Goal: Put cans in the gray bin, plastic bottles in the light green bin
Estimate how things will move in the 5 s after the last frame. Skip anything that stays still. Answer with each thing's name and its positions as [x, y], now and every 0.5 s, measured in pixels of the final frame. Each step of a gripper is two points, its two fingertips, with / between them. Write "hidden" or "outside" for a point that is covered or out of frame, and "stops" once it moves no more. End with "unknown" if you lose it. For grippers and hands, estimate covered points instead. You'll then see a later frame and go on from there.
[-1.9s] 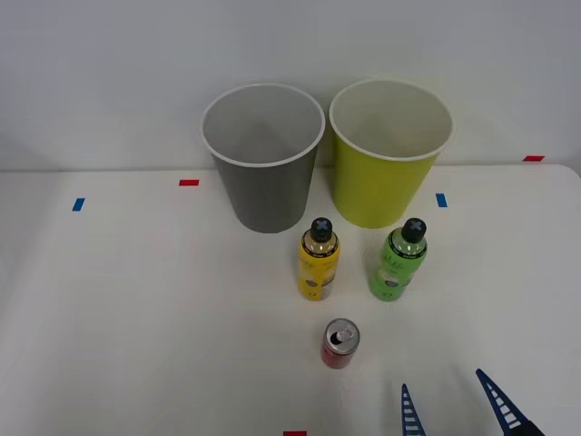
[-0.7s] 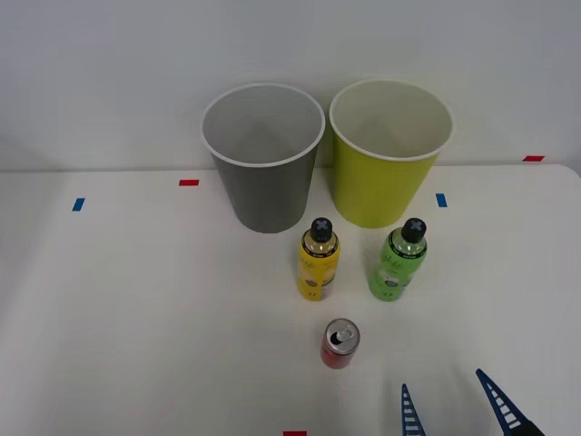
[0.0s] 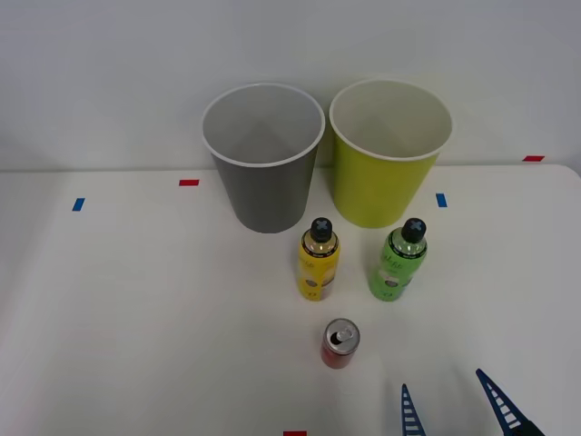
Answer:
green plastic bottle: [398, 262] [398, 262] [398, 262] [398, 262] [398, 262] [398, 262] [398, 262] [398, 262] [398, 262] [396, 258] [407, 253]
robot's right gripper: [408, 388]/[477, 375] [408, 388]/[477, 375] [407, 391]/[476, 378] [414, 382]/[483, 367] [403, 340]/[468, 325] [393, 299]/[453, 286] [382, 277]/[441, 264] [369, 256]/[425, 245] [360, 243]/[415, 232] [378, 239]/[401, 234] [393, 236]/[404, 235]

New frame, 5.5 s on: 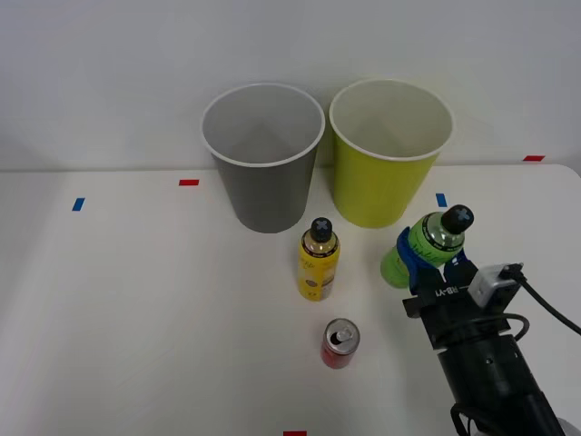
green plastic bottle: [425, 248] [442, 187] [451, 121] [432, 54] [414, 44] [416, 52] [399, 95] [382, 139] [374, 159] stops
robot's right gripper: [413, 228]/[424, 226] [439, 172]/[451, 171] [439, 91]/[450, 93] [429, 24]/[440, 27] [411, 15]/[422, 18] [410, 28]/[421, 30] [385, 17]/[441, 25] [377, 16]/[439, 25] [395, 25]/[456, 34] [429, 89]/[493, 95] [459, 161]/[524, 172]

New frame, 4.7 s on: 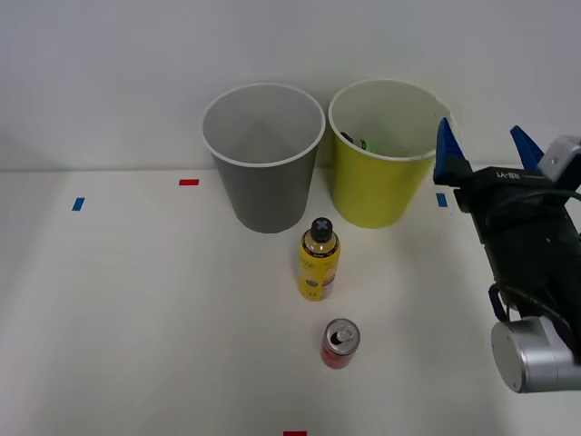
robot's right gripper: [448, 122]/[513, 129] [456, 193]/[517, 207] [455, 244]/[516, 261] [439, 282]/[494, 298] [442, 324]/[511, 328] [450, 354]/[523, 361] [433, 377]/[508, 379] [435, 388]/[516, 386] [434, 394]/[514, 392] stops

